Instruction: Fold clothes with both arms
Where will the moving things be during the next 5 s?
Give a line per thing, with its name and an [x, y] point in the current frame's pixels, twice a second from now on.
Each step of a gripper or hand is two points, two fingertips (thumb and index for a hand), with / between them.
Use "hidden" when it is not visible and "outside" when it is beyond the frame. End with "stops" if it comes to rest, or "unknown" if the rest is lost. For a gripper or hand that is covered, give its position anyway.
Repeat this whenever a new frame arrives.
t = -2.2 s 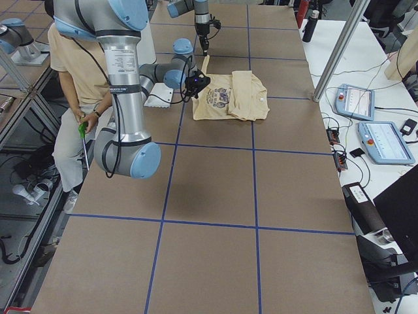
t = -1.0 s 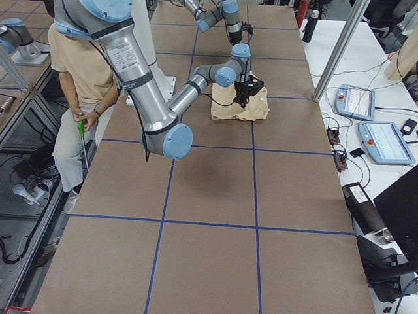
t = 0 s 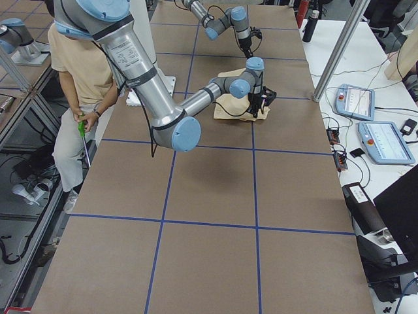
green-handled grabber stick: [83, 139] [82, 140] [82, 140] [82, 141] [82, 140] [82, 140] [80, 138] [78, 135] [75, 133] stops
hand on the left: [82, 117]/[78, 122] [83, 116]/[78, 121] [83, 116]/[78, 121] [83, 115]/[78, 121] [83, 115]/[78, 121] [83, 115]/[78, 120] [82, 113]/[77, 118] [78, 110]/[73, 113] [74, 107]/[68, 110] [71, 106]/[65, 109] [69, 106]/[62, 109]
robot's right gripper: [255, 117]/[255, 117] [257, 119]/[257, 119] [259, 117]/[257, 119] [262, 111]/[256, 119] [253, 103]/[244, 114] [235, 98]/[224, 109] [229, 105]/[219, 114] [228, 109]/[218, 118] [226, 110]/[216, 119] [225, 111]/[215, 119] [222, 115]/[219, 118]

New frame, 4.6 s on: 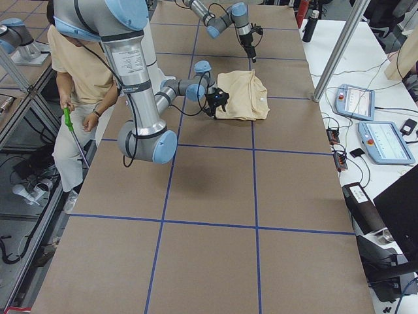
pale yellow T-shirt: [242, 97] [235, 98] [228, 100] [222, 101] [217, 102] [212, 102] stops
green-handled grabber stick: [73, 134] [72, 132] [71, 130] [71, 128] [73, 127] [76, 127] [78, 126] stops
hand on the left: [72, 108]/[65, 111] [68, 106]/[61, 109] [63, 104]/[57, 107] [60, 102]/[54, 106] [62, 103]/[56, 108] [63, 104]/[58, 109] [65, 105]/[59, 110] [66, 106]/[60, 111] stops
hand on the right: [84, 123]/[85, 132] [83, 123]/[84, 131] [83, 123]/[83, 130] [82, 122]/[83, 129] [82, 122]/[83, 129] [82, 122]/[83, 129] [78, 117]/[79, 125] [70, 108]/[70, 117] [63, 100]/[61, 110] [61, 99]/[58, 108] [63, 102]/[61, 111]
robot's left gripper: [250, 59]/[254, 63] [250, 59]/[254, 63] [250, 58]/[254, 62] [245, 53]/[249, 56] [228, 54]/[231, 55] [213, 57]/[217, 59] [207, 68]/[211, 72] [210, 74]/[213, 78] [211, 77]/[213, 79] stops
robot's right gripper: [225, 112]/[216, 119] [220, 116]/[219, 116] [207, 111]/[207, 111] [182, 102]/[182, 102] [175, 98]/[169, 102] [195, 88]/[183, 98] [217, 91]/[206, 102] [218, 95]/[208, 106] stops

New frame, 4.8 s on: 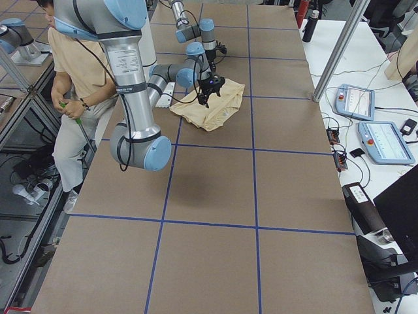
pale yellow T-shirt: [210, 103] [217, 100] [223, 98] [229, 96] [232, 96] [235, 96] stops
hand on the left: [67, 104]/[61, 110] [70, 106]/[64, 111] [72, 107]/[66, 112] [74, 110]/[68, 114] [75, 114]/[70, 119] [77, 119]/[72, 124] [78, 123]/[74, 128] [80, 123]/[76, 128] stops
robot's left gripper: [213, 79]/[213, 79] [217, 76]/[217, 76] [235, 71]/[235, 71] [255, 71]/[255, 71] [267, 71]/[268, 72] [261, 58]/[265, 60] [255, 53]/[260, 55] stops
robot's right gripper: [219, 97]/[208, 108] [219, 97]/[208, 108] [219, 98]/[208, 108] [219, 97]/[208, 107] [217, 96]/[207, 107] [208, 94]/[197, 104] [202, 96]/[191, 104] [206, 96]/[194, 105] [208, 98]/[197, 106] [209, 100]/[200, 107] [209, 102]/[200, 108]

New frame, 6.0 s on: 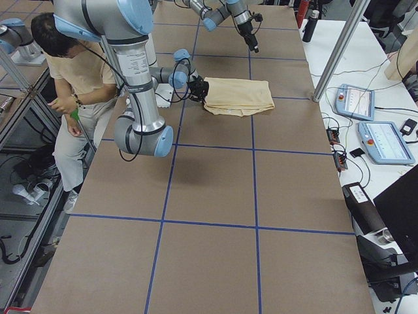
pale yellow T-shirt: [238, 96] [235, 97] [232, 98] [231, 99] [231, 99] [231, 99] [231, 99] [230, 99] [224, 98] [219, 98] [219, 98]
hand on the left: [80, 132]/[75, 136] [80, 135]/[76, 140] [81, 138]/[76, 143] [81, 140]/[77, 146] [83, 139]/[79, 144] [84, 138]/[80, 143] stops
robot's left gripper: [253, 51]/[257, 53] [235, 55]/[240, 56] [210, 64]/[215, 67] [200, 71]/[205, 74] [198, 75]/[204, 79] [197, 79]/[202, 82] [196, 81]/[199, 83] [196, 82]/[197, 83] [196, 80]/[196, 80] [187, 71]/[187, 71] [191, 64]/[192, 64]
robot's right gripper: [205, 104]/[204, 104] [198, 104]/[198, 105] [197, 105]/[196, 106] [197, 105]/[196, 106] [197, 105]/[196, 106] [197, 105]/[196, 106] [197, 105]/[196, 106] [197, 105]/[196, 106] [197, 106]/[196, 107] [189, 99]/[188, 100] [195, 89]/[194, 89]

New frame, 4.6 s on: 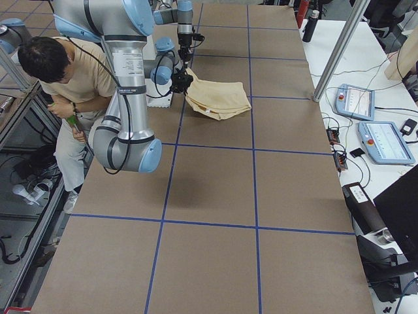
pale yellow T-shirt: [217, 97] [220, 99] [223, 100] [226, 100] stops
robot's left gripper: [186, 69]/[186, 69] [198, 63]/[198, 63] [217, 65]/[217, 65] [231, 70]/[231, 70] [237, 71]/[238, 71] [242, 61]/[248, 62] [240, 49]/[243, 51] [234, 33]/[234, 36] [231, 6]/[226, 12] outside outside
robot's right gripper: [187, 95]/[186, 95] [202, 88]/[202, 89] [221, 94]/[220, 94] [232, 99]/[231, 99] [253, 100]/[250, 103] [277, 91]/[266, 102] [278, 107]/[269, 120] [273, 135]/[270, 151] [261, 167]/[261, 186] [241, 192]/[242, 214] [225, 200]/[224, 223]

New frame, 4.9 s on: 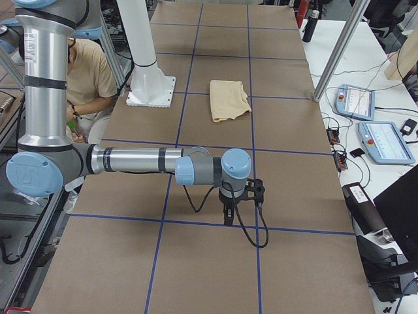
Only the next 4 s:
green-handled grabber stick: [77, 133] [77, 132] [76, 131] [76, 130] [79, 127] [81, 124] [77, 122] [74, 125] [80, 133]
hand on the left: [83, 137]/[81, 142] [83, 136]/[81, 141] [83, 136]/[81, 141] [83, 133]/[81, 138] [82, 125]/[79, 130] [81, 116]/[78, 122] [81, 113]/[78, 118] [80, 110]/[76, 115] [77, 104]/[73, 109]
hand on the right: [56, 110]/[51, 116] [56, 109]/[51, 115] [56, 108]/[51, 115] [57, 107]/[53, 113] [62, 103]/[58, 109] [66, 98]/[63, 105] [70, 90]/[67, 96] [70, 86]/[68, 91] [68, 91]/[65, 97]
robot's right gripper: [228, 199]/[227, 221] [221, 203]/[220, 225] [218, 200]/[219, 222] [217, 194]/[218, 217] [224, 195]/[223, 217] [225, 200]/[224, 222] stops

